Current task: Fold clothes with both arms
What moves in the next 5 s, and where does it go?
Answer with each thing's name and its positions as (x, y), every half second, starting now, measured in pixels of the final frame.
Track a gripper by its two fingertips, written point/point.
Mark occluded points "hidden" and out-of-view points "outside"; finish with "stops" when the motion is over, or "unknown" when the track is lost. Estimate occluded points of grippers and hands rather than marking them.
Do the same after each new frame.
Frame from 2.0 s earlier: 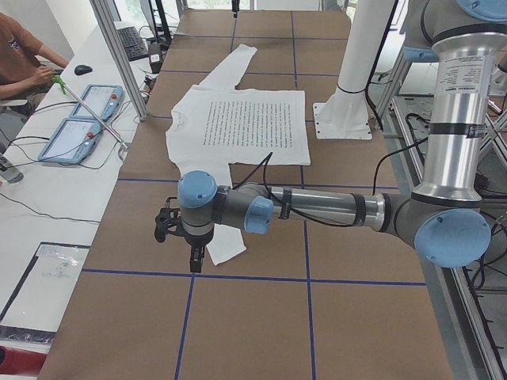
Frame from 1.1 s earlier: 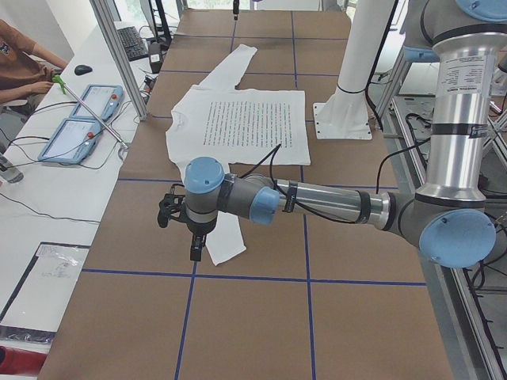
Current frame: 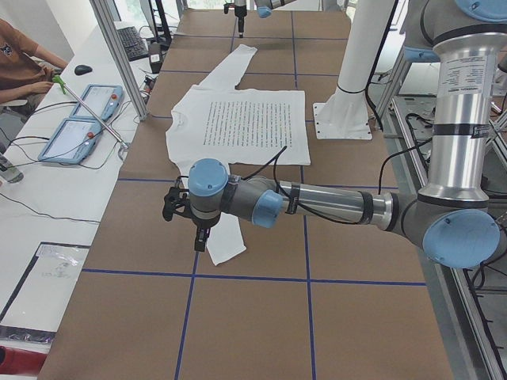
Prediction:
robot's right gripper: (241, 37)/(242, 31) (241, 44)/(243, 39) (241, 46)/(243, 41) (242, 46)/(243, 43) (241, 44)/(241, 44) (237, 45)/(237, 44) (228, 64)/(228, 64) (212, 86)/(213, 86) (214, 114)/(214, 114) (214, 124)/(215, 124) (209, 125)/(216, 124)

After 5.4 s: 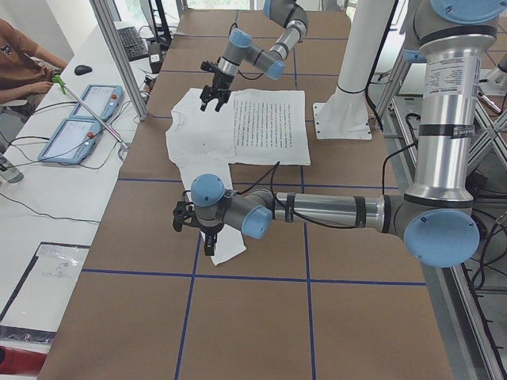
white long-sleeved printed shirt: (231, 141) (231, 141) (231, 141) (231, 141) (231, 141) (232, 137) (233, 134) (234, 130) (236, 127) stops
robot's left gripper: (212, 250)/(215, 226) (211, 266)/(214, 243) (216, 269)/(220, 249) (220, 269)/(223, 252) (220, 261)/(221, 256) (214, 228)/(214, 228) (215, 160)/(215, 160) (218, 97)/(218, 97) (226, 77)/(226, 77) (229, 79)/(229, 79) (229, 82)/(228, 74)
robot's right gripper: (202, 110)/(215, 110) (203, 73)/(216, 74) (211, 60)/(223, 61) (212, 59)/(223, 61) (212, 59)/(223, 61) (212, 56)/(223, 58) (216, 45)/(226, 44) (222, 41)/(229, 39) stops

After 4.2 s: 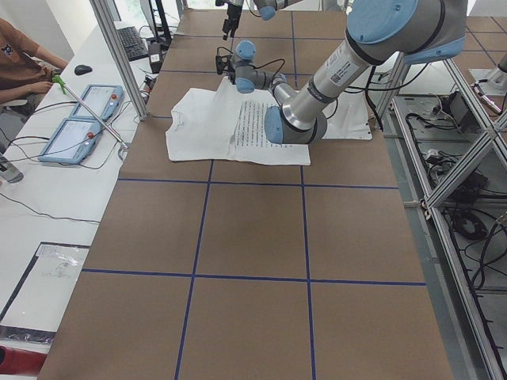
robot's left gripper: (230, 78)/(230, 78) (229, 80)/(229, 79) (231, 85)/(230, 72) (238, 95)/(237, 81) (242, 104)/(241, 89) (242, 108)/(241, 94) (242, 109)/(241, 95) (242, 109)/(241, 95) (242, 109)/(240, 94) (242, 110)/(241, 95) (248, 118)/(245, 103)
robot's right gripper: (225, 39)/(231, 36) (225, 39)/(231, 37) (229, 41)/(236, 39) (255, 60)/(263, 57) (281, 76)/(289, 73) (293, 87)/(301, 82) (295, 92)/(302, 86) (297, 93)/(305, 87) (299, 93)/(305, 89) (303, 92)/(303, 92) (304, 87)/(304, 87)

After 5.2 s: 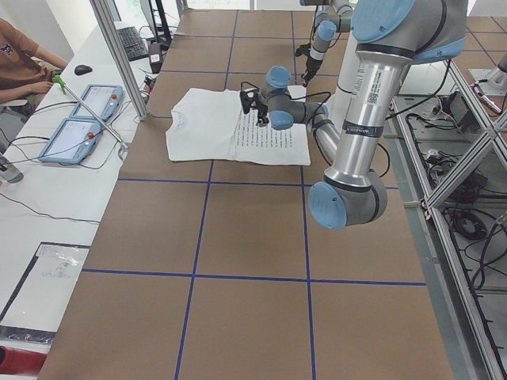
robot's left gripper: (259, 125)/(256, 111) (294, 147)/(288, 135) (309, 159)/(302, 148) (314, 162)/(307, 152) (314, 163)/(308, 155) (312, 164)/(306, 156) (309, 165)/(306, 161) (309, 153)/(309, 153) (311, 132)/(311, 132) (316, 128)/(316, 128) (299, 115)/(299, 115)
robot's right gripper: (304, 86)/(304, 86) (304, 85)/(304, 85) (303, 85)/(303, 85) (303, 85)/(303, 85) (303, 85)/(303, 85) (303, 84)/(303, 84) (303, 84)/(303, 84) (302, 83)/(302, 83) (307, 76)/(307, 76) (312, 73)/(312, 73) (297, 70)/(297, 70)

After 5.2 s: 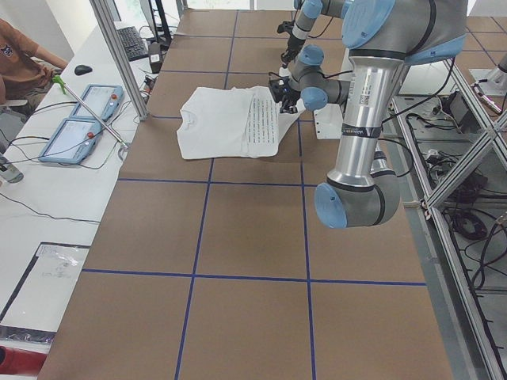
white long-sleeved printed shirt: (235, 121) (225, 121) (219, 121) stops
robot's left gripper: (280, 112)/(280, 112) (230, 125)/(230, 125) (197, 134)/(197, 134) (185, 147)/(185, 147) (183, 151)/(183, 151) (181, 153)/(180, 149) stops
robot's right gripper: (283, 67)/(283, 67) (249, 62)/(249, 62) (218, 66)/(218, 66) (206, 76)/(206, 76) (202, 81)/(202, 81) (197, 81)/(202, 78) (213, 77)/(219, 74) (233, 82)/(242, 80) (240, 86)/(249, 84) (243, 87)/(251, 85) (249, 85)/(250, 85)

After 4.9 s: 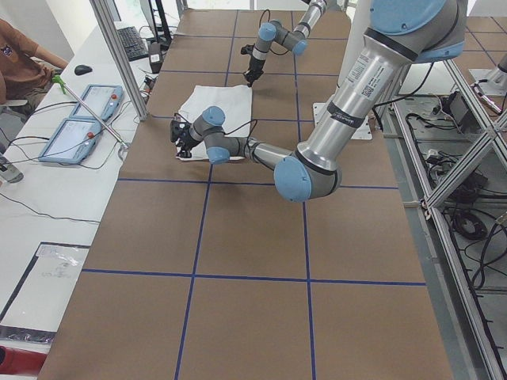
white long-sleeved printed shirt: (215, 122) (234, 115) (253, 107) (263, 105) (269, 105) (271, 105) (268, 106) (266, 108) (260, 111) (249, 117) (238, 123)
robot's left gripper: (178, 156)/(178, 147) (178, 152)/(178, 143) (200, 136)/(199, 128) (228, 125)/(226, 115) (253, 132)/(248, 122) (267, 140)/(261, 131) (272, 140)/(267, 133) (262, 140)/(262, 139) (228, 141)/(228, 141) (189, 142)/(189, 141) (188, 137)/(186, 129)
robot's right gripper: (248, 86)/(250, 85) (265, 82)/(265, 82) (298, 79)/(298, 79) (325, 78)/(325, 78) (309, 79)/(315, 73) (265, 78)/(275, 71) (254, 75)/(264, 69) (254, 75)/(264, 69) (254, 75)/(264, 69) (257, 79)/(266, 73) (264, 87)/(273, 81)

